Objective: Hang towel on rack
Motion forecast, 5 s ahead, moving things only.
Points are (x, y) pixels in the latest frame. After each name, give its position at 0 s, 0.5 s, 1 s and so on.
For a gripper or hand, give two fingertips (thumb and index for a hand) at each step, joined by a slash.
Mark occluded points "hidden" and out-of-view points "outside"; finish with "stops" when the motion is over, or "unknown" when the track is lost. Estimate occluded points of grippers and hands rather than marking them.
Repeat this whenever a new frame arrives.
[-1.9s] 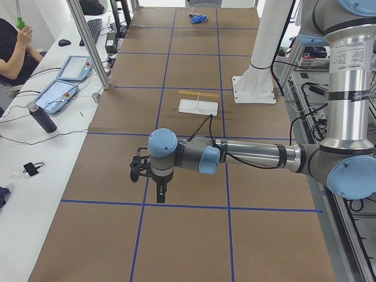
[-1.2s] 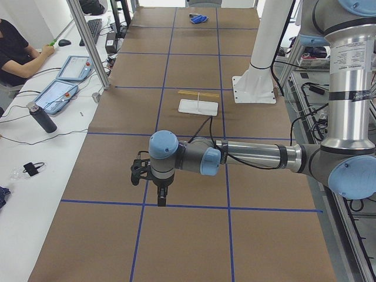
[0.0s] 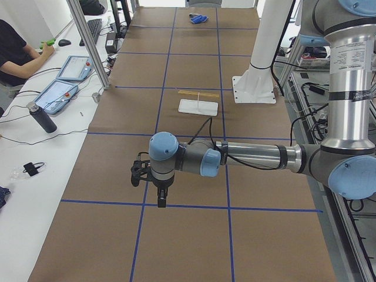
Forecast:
blue towel: (199, 19) (199, 19) (199, 19) (199, 19) (199, 19) (199, 19) (199, 19) (199, 19) (192, 16) (183, 12) (175, 7)
robot's left gripper: (162, 203)/(164, 182) (162, 202)/(164, 181) (160, 203)/(162, 182) (159, 209)/(161, 188) (158, 209)/(160, 188) (156, 207)/(159, 186) (155, 207)/(158, 186) (154, 206)/(157, 185) stops
robot's right gripper: (190, 3)/outside (189, 3)/outside (190, 4)/outside (190, 11)/(190, 6) (190, 12)/(190, 6) (193, 14)/(193, 9) (194, 18)/(194, 13) (194, 19)/(194, 14) (194, 18)/(194, 17) (188, 14)/(188, 14) (176, 4)/(176, 4)

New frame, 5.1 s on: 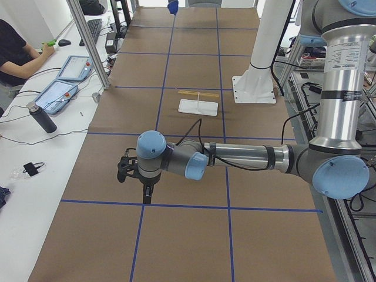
blue towel: (173, 6) (165, 12) (168, 24) (173, 36) (176, 42) (178, 46) (180, 46) (181, 47) (181, 47) (180, 49) (171, 63)
robot's left gripper: (149, 201)/(152, 180) (136, 172)/(137, 153) (138, 124)/(134, 108) (151, 86)/(145, 73) (163, 64)/(155, 52) (175, 50)/(166, 38) (179, 49)/(170, 37) (178, 48)/(172, 40) (175, 44)/(175, 44) (175, 44)/(175, 44) (174, 41)/(174, 40)
robot's right gripper: (172, 2)/(172, 1) (162, 4)/(162, 4) (163, 10)/(163, 10) (171, 27)/(171, 26) (177, 36)/(177, 36) (178, 38)/(178, 38) (179, 37)/(179, 37) (179, 37)/(179, 37) stops

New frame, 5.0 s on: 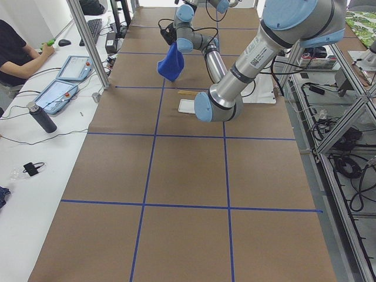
blue towel: (171, 63) (182, 67) (195, 71) (204, 77) (199, 86) hidden hidden hidden (194, 98) stops
green-handled reacher stick: (63, 30) (63, 30) (65, 30) (67, 29) (72, 29) stops
hand on the right: (46, 43)/(53, 46) (46, 43)/(53, 46) (48, 44)/(54, 47) (52, 45)/(57, 47) (60, 44)/(66, 47) (64, 44)/(71, 47) (66, 45)/(72, 49) (66, 45)/(72, 49) (66, 45)/(72, 49) (66, 45)/(72, 49) (62, 43)/(69, 47)
hand on the left: outside outside outside outside (48, 42)/(52, 40) (53, 43)/(58, 40) (63, 44)/(69, 40) (64, 44)/(70, 39) (64, 43)/(70, 39) (64, 43)/(70, 39) outside
robot's left gripper: (174, 41)/(174, 41) (178, 44)/(178, 44) (191, 50)/(191, 50) (200, 55)/(200, 55) (198, 76)/(198, 76) (191, 93)/(191, 93) (186, 104)/(184, 99) (170, 123)/(166, 108) (155, 161)/(155, 143) (159, 199)/(161, 176) (163, 212)/(165, 189)
robot's right gripper: (181, 37)/(181, 34) (181, 34)/(179, 29) (178, 32)/(177, 26) (176, 30)/(175, 24) (175, 30)/(174, 24) (175, 30)/(174, 25) (174, 30)/(173, 25) (172, 25)/(171, 19) (177, 13)/(176, 6) (177, 8)/(177, 2) (181, 8)/(183, 3)

